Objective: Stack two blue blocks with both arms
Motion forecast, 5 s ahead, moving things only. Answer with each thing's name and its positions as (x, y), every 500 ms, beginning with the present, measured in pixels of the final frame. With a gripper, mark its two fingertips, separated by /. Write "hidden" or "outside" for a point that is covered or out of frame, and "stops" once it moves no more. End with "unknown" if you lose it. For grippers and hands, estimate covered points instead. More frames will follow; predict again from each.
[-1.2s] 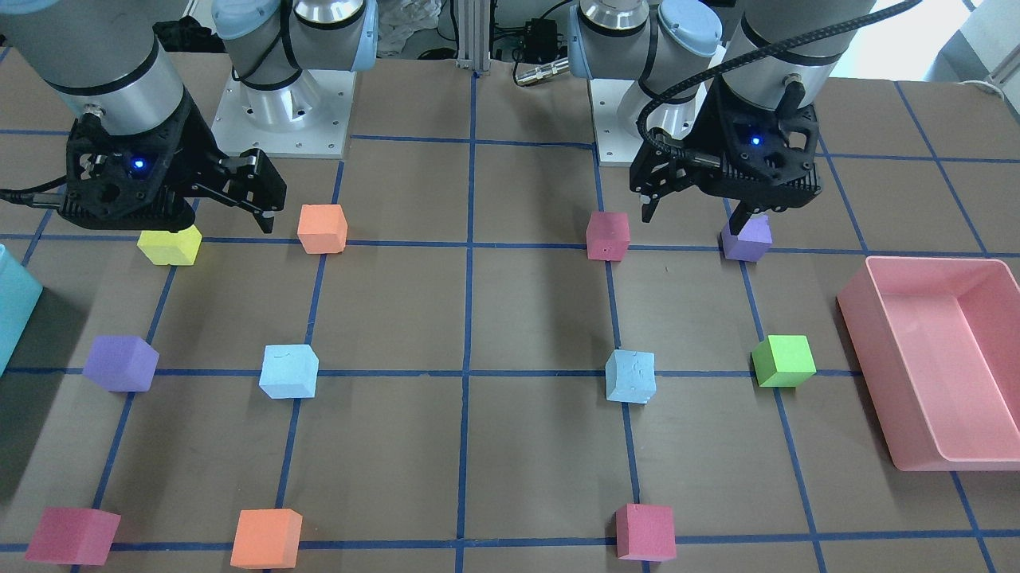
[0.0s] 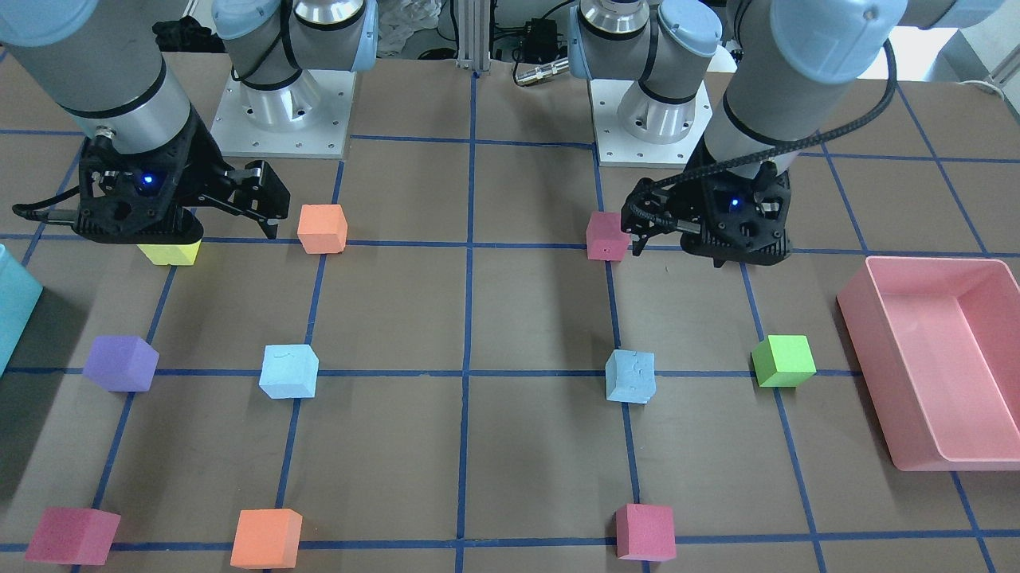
light blue block: (288, 371) (288, 371) (289, 372) (290, 374) (291, 376) (329, 401) (386, 438) (442, 473) (447, 474) (453, 475) (457, 476)
light blue block: (630, 376) (630, 376) (630, 376) (630, 376) (630, 376) (631, 378) (633, 382) (634, 386) (634, 406) (633, 427) (626, 446)
robot's left gripper: (711, 262)/(638, 252) (689, 316)/(623, 308) (675, 348)/(615, 342) (664, 361)/(608, 355) (656, 377)/(604, 371) (647, 379)/(614, 375) (648, 381)/(615, 378) (654, 389)/(621, 386) (660, 405)/(625, 404) (663, 425)/(627, 424) (653, 436)/(616, 435)
robot's right gripper: (272, 233)/(189, 232) (292, 302)/(218, 302) (317, 355)/(254, 356) (323, 367)/(263, 368) (306, 384)/(268, 386) (348, 408)/(306, 408) (428, 455)/(388, 455) (461, 473)/(424, 474) (475, 487)/(438, 487) (482, 487)/(432, 487) (473, 469)/(404, 467)

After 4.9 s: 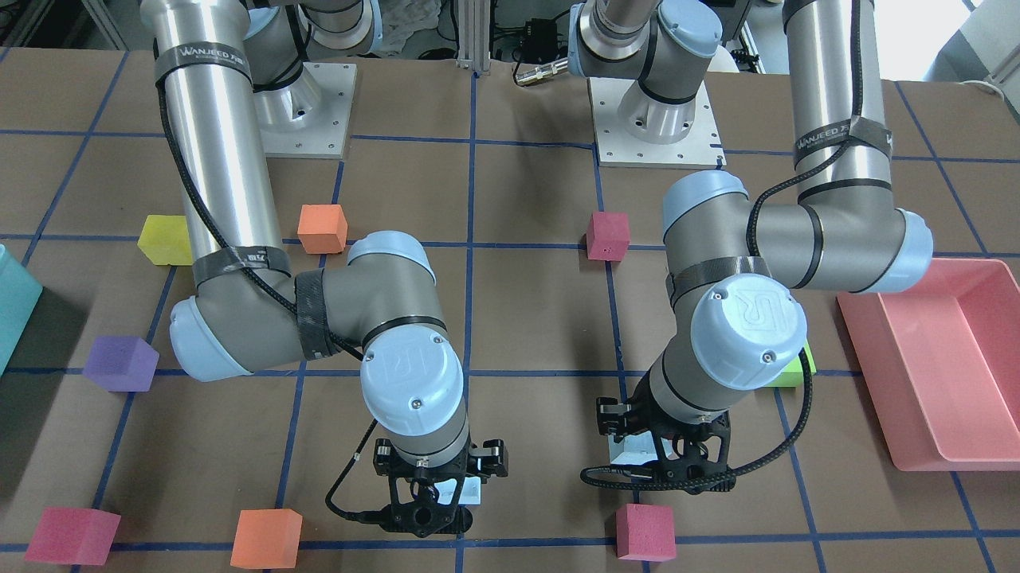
light blue block: (633, 444) (589, 455) (523, 461) (476, 465) (461, 465) stops
robot's left gripper: (655, 435)/(618, 434) (617, 446)/(579, 447) (530, 460)/(492, 462) (488, 463)/(450, 466) (481, 462)/(443, 466) (489, 461)/(431, 467) (494, 460)/(424, 468) (572, 403)/(495, 401) (682, 292)/(602, 281) (711, 247)/(635, 236) (734, 245)/(655, 235)
robot's right gripper: (479, 474)/(411, 473) (392, 423)/(316, 417) (323, 297)/(247, 292) (311, 223)/(235, 216) (311, 211)/(236, 204) (304, 207)/(227, 199) (290, 208)/(213, 201) (276, 196)/(199, 189) (282, 183)/(205, 176) stops

